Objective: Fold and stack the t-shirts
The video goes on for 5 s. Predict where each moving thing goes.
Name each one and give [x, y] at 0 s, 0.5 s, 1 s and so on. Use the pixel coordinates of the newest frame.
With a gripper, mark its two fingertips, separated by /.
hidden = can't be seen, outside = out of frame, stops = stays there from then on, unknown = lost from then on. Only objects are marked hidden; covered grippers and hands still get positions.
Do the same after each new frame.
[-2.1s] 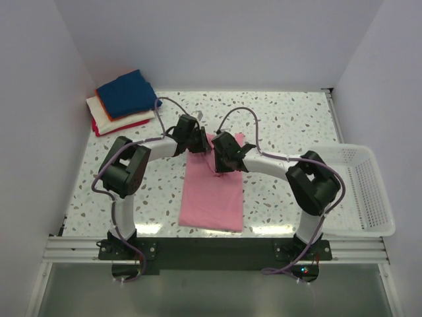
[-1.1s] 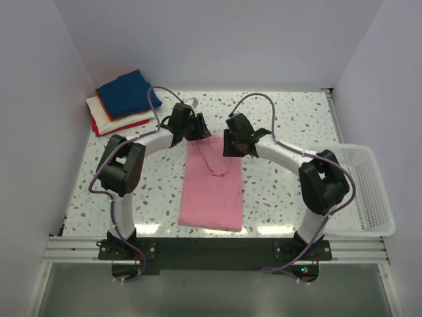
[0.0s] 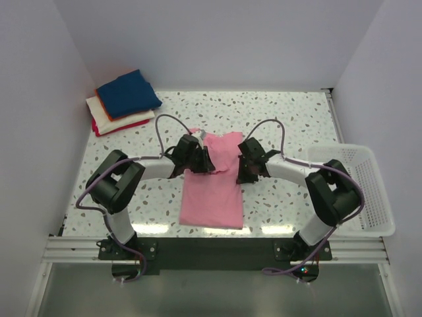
pink t-shirt: [213, 181] [214, 173] [214, 171] [214, 171] [214, 171] [214, 171] [214, 171] [214, 171] [214, 172] [212, 177] [214, 181]
robot's left gripper: [211, 169]/[214, 169] [211, 159]/[215, 159] [201, 149]/[208, 149] [175, 202]/[185, 199] [177, 207]/[185, 204] [177, 211]/[184, 207] [181, 211]/[187, 208] [184, 212]/[186, 211] [187, 213]/[187, 213] [187, 221]/[187, 221] [187, 221]/[187, 221]
robot's right gripper: [238, 181]/[240, 182] [240, 172]/[242, 173] [243, 175]/[250, 176] [241, 209]/[249, 212] [238, 213]/[245, 217] [238, 214]/[243, 217] [241, 216]/[243, 217] [239, 214]/[243, 217] [241, 214]/[242, 215] [244, 214]/[244, 214] [251, 213]/[251, 213]

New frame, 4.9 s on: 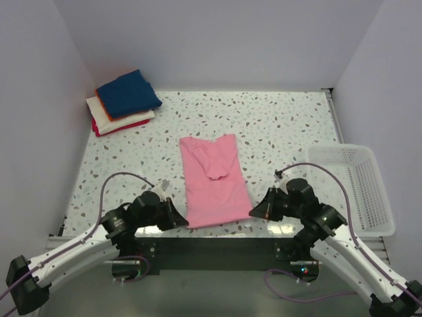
pink t-shirt: [214, 182] [214, 173] [214, 162] [211, 152] [210, 152] [210, 150] [209, 147] [209, 147] [210, 148] stops
robot's left gripper: [187, 223]/[187, 223] [190, 204]/[190, 204] [186, 162]/[186, 162] [185, 135]/[187, 134] [175, 122]/[180, 119] [193, 131]/[194, 131] [189, 129]/[190, 129] [186, 121]/[192, 118] [184, 129]/[191, 125] [175, 149]/[187, 143] [180, 152]/[192, 147]
robot's right gripper: [250, 213]/[250, 213] [253, 194]/[253, 194] [240, 151]/[240, 151] [227, 130]/[231, 131] [235, 119]/[243, 122] [220, 133]/[224, 134] [228, 124]/[231, 126] [235, 118]/[239, 120] [219, 148]/[222, 150] [225, 155]/[229, 157] [230, 148]/[235, 150]

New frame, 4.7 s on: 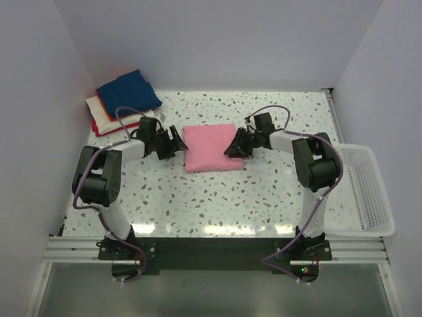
pink t-shirt: [212, 148] [213, 148] [215, 148] [217, 145] [205, 134] [184, 113] [167, 93] [155, 86] [143, 87] [131, 89] [127, 89]
robot's left gripper: [175, 154]/[188, 148] [183, 150]/[195, 146] [191, 147]/[202, 143] [202, 144]/[202, 144] [185, 126]/[185, 126] [169, 95]/[169, 95] [156, 76]/[156, 76] [147, 65]/[147, 65] [126, 57]/[126, 57] [112, 79]/[112, 79] [94, 90]/[105, 82]
robot's right gripper: [225, 153]/[229, 156] [236, 140]/[242, 143] [239, 142]/[249, 145] [239, 152]/[250, 155] [241, 159]/[252, 161] [244, 161]/[256, 163] [247, 165]/[259, 167] stops

